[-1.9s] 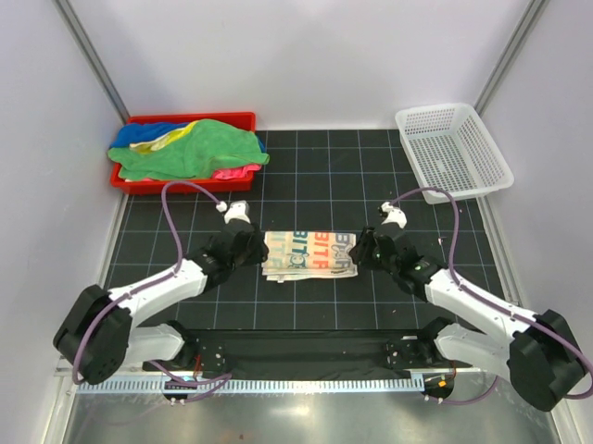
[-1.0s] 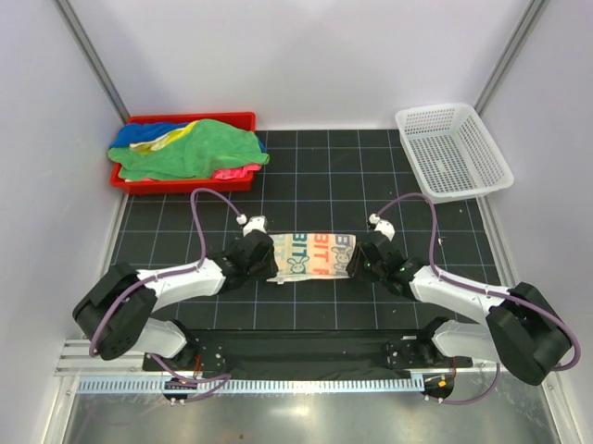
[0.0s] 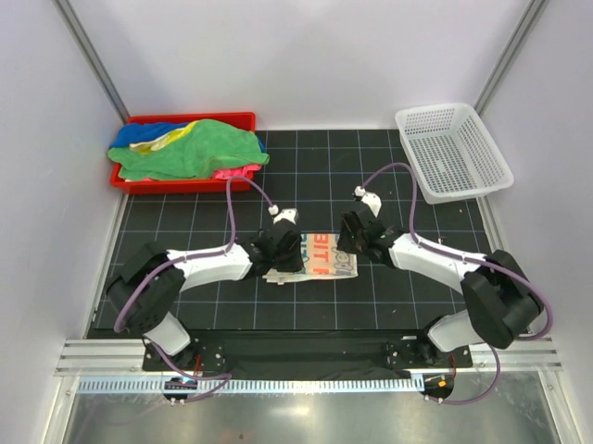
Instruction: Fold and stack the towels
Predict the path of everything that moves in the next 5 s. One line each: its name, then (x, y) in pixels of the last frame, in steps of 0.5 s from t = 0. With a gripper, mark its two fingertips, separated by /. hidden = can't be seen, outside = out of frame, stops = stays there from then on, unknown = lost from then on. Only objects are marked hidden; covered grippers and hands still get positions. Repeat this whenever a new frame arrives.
cream printed towel: (309, 256) (309, 256) (309, 256) (309, 256) (309, 256) (321, 253) (346, 252) (348, 252) (370, 258) (387, 263) (389, 264)
robot's left gripper: (298, 263)/(302, 263) (298, 268)/(302, 268) (297, 265)/(302, 265) (257, 248)/(277, 243) (247, 258)/(267, 250) (256, 251)/(277, 244) (281, 248)/(300, 242) (303, 243)/(319, 238) (336, 243)/(350, 241) (337, 241)/(357, 236) (293, 214)/(312, 204)
robot's right gripper: (340, 242)/(350, 244) (350, 243)/(360, 245) (350, 236)/(364, 239) (341, 254)/(355, 256) (332, 254)/(346, 254) (343, 252)/(358, 254) (372, 256)/(387, 260) (384, 253)/(401, 260) (377, 238)/(395, 245) (376, 238)/(393, 246) (354, 236)/(373, 243)

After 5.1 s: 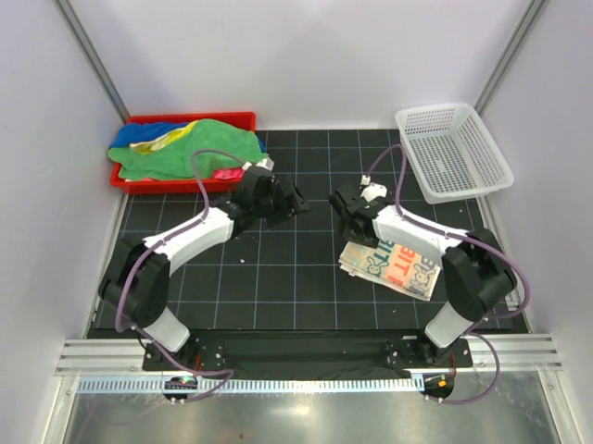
cream printed towel: (389, 264) (389, 264) (399, 266) (427, 267) (450, 249) (461, 215) (462, 189) (457, 173) (450, 165) (447, 161) (447, 158)
robot's left gripper: (291, 217)/(310, 208) (282, 227)/(301, 218) (280, 230)/(299, 222) (282, 243)/(301, 238) (278, 265)/(296, 264) (271, 269)/(288, 269) (274, 265)/(292, 265) (273, 262)/(292, 263) (274, 263)/(294, 264) (273, 258)/(293, 259) (272, 256)/(292, 256)
robot's right gripper: (348, 236)/(369, 243) (348, 249)/(367, 254) (361, 254)/(363, 254) (406, 241)/(408, 242) (444, 227)/(446, 228) (460, 176)/(461, 177) (460, 157)/(461, 159) (453, 148)/(454, 149) (445, 148)/(446, 150) (441, 144)/(442, 146) (444, 136)/(445, 138)

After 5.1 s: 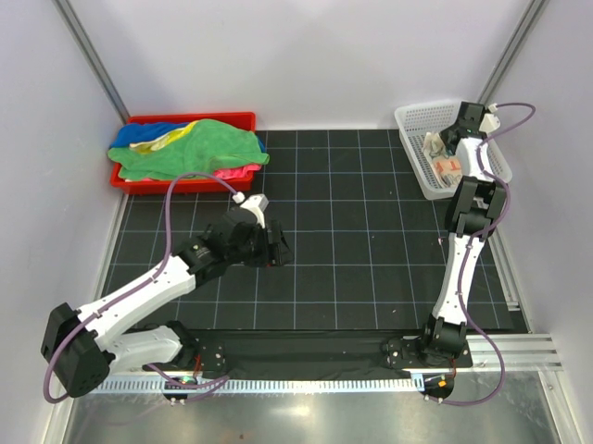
green towel: (193, 153) (193, 153) (193, 153) (193, 153) (193, 153) (193, 153) (190, 153) (187, 152) (184, 152) (200, 155) (233, 163)
robot's left gripper: (273, 256)/(293, 255) (273, 256)/(293, 255) (273, 235)/(295, 233) (242, 164)/(264, 154) (240, 152)/(260, 145) (239, 164)/(257, 157) (245, 156)/(246, 155) (239, 142)/(242, 141) (237, 138)/(240, 137) (232, 116)/(233, 115) (227, 85)/(228, 85)
robot's right gripper: (442, 139)/(444, 141) (437, 128)/(448, 147) (425, 104)/(439, 124) (342, 180)/(364, 190) (328, 193)/(350, 200) (327, 194)/(348, 200) (324, 195)/(346, 201) stops

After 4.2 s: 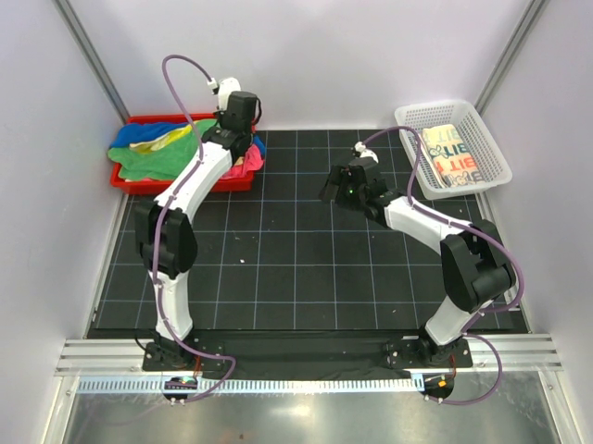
green towel: (183, 152) (216, 159) (249, 166) (281, 190) (306, 278) (310, 290) stops
robot's left gripper: (235, 130)/(238, 129) (228, 99)/(229, 98) (243, 76)/(245, 75) (342, 211)/(343, 212) (329, 324)/(330, 325) (261, 224)/(273, 218) (229, 221)/(236, 214) (240, 219)/(247, 212) stops
robot's right gripper: (321, 195)/(343, 200) (319, 197)/(341, 201) (324, 181)/(348, 186) (386, 169)/(410, 181) (356, 207)/(382, 212) (301, 200)/(321, 198) (268, 204)/(283, 199) (266, 203)/(281, 198) (253, 190)/(268, 185) (251, 201)/(265, 197) (257, 198)/(258, 198)

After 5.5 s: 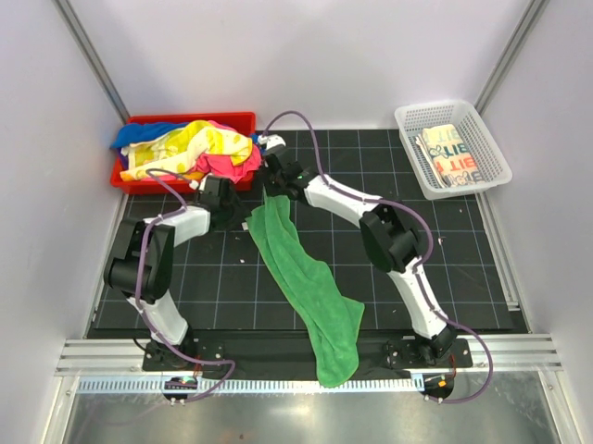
green towel: (310, 290) (311, 289) (310, 284) (308, 278) (304, 254) (308, 246) (312, 237) (316, 233) (320, 228) (322, 223) (323, 219)
robot's left gripper: (241, 223)/(250, 215) (248, 224)/(260, 216) (246, 217)/(252, 214) (251, 207)/(252, 207) (266, 171)/(266, 171) (265, 158)/(265, 158) (268, 161)/(268, 161) (259, 166)/(259, 166) (253, 164)/(253, 164) (249, 158)/(249, 158) (243, 151)/(243, 151)
robot's right gripper: (267, 188)/(268, 188) (290, 189)/(290, 188) (317, 193)/(318, 193) (332, 188)/(332, 188) (353, 174)/(353, 174) (360, 156)/(361, 156) (364, 151)/(365, 151) (391, 165)/(392, 165) (397, 158)/(398, 158) (406, 155)/(407, 155) (412, 149)/(413, 149)

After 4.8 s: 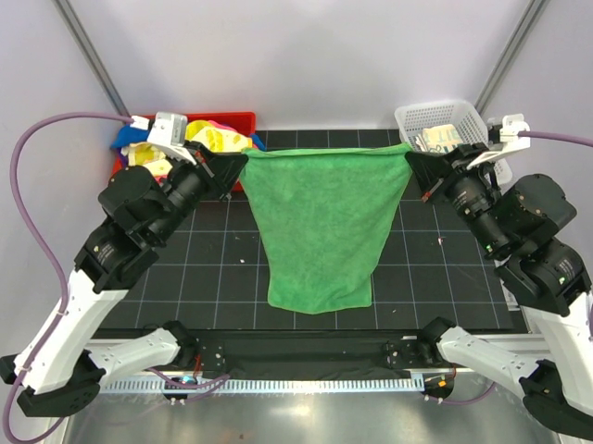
green towel: (323, 220) (323, 217) (321, 212) (321, 211) (322, 210) (322, 210) (322, 211) (322, 222) (322, 233) (322, 240) (322, 245)
robot's left gripper: (245, 154)/(245, 154) (244, 148)/(244, 148) (263, 129)/(263, 129) (272, 131)/(272, 131) (277, 127)/(277, 127) (281, 122)/(281, 122) (280, 130)/(280, 130) (278, 144)/(278, 144) (278, 180)/(278, 180) (277, 203)/(277, 203) (275, 203)/(275, 203)
robot's right gripper: (410, 151)/(411, 151) (411, 150)/(412, 150) (386, 135)/(387, 135) (377, 138)/(378, 138) (375, 134)/(376, 134) (376, 126)/(376, 126) (374, 135)/(374, 135) (376, 149)/(377, 149) (380, 181)/(380, 181) (381, 205)/(382, 205) (375, 215)/(376, 215)

